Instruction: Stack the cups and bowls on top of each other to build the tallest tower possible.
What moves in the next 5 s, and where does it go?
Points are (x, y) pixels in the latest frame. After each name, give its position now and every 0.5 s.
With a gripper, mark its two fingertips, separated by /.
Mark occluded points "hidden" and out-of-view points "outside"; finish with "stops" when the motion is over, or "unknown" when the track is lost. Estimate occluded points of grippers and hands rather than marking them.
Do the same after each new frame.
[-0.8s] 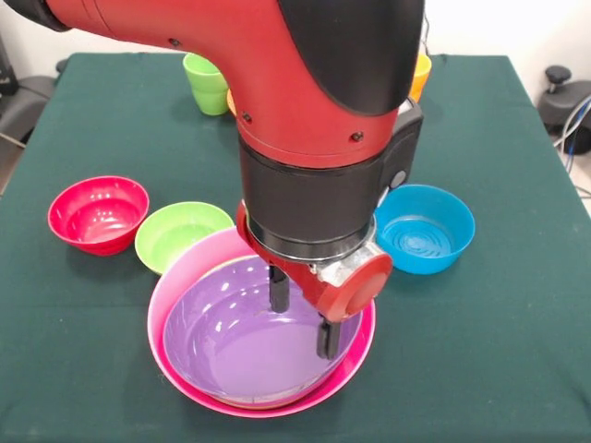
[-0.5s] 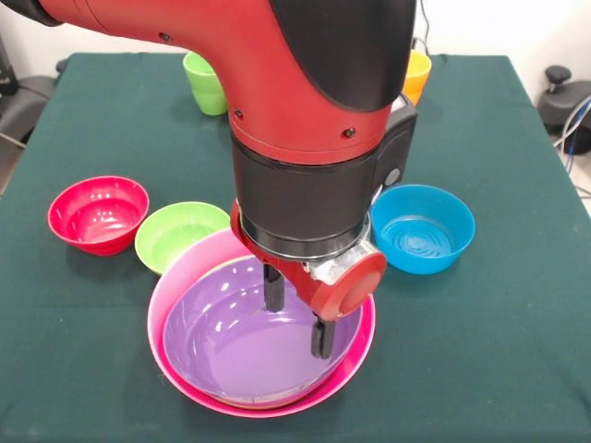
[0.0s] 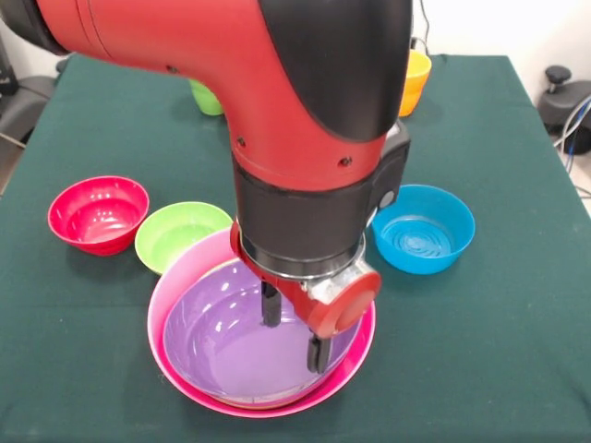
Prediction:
purple bowl: (262, 330) (254, 322) (257, 319) stops
robot gripper: (272, 323)/(316, 370) (270, 345)/(312, 390) (247, 336)/(286, 382) (213, 308)/(250, 357) (168, 263)/(202, 313) (132, 205)/(158, 255) (143, 161)/(167, 206) (213, 127)/(238, 172) (255, 103)/(281, 143) (230, 90)/(249, 128) (220, 78)/(230, 116)

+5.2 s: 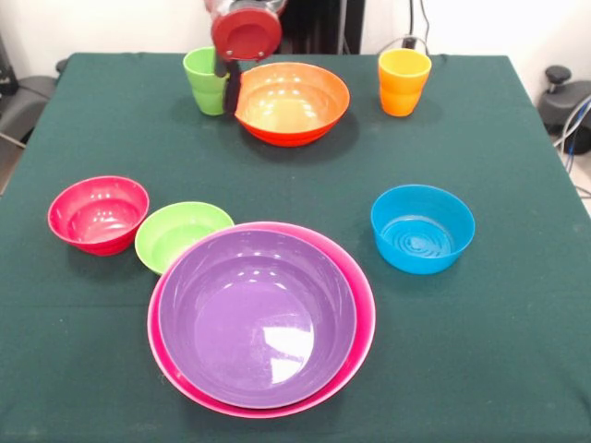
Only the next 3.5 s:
robot gripper: (221, 75)/(229, 113) (281, 76)/(282, 113) (294, 72)/(292, 109) (317, 67)/(314, 103) (373, 64)/(370, 101) (405, 59)/(408, 96) (403, 50)/(397, 85) (390, 64)/(375, 90)

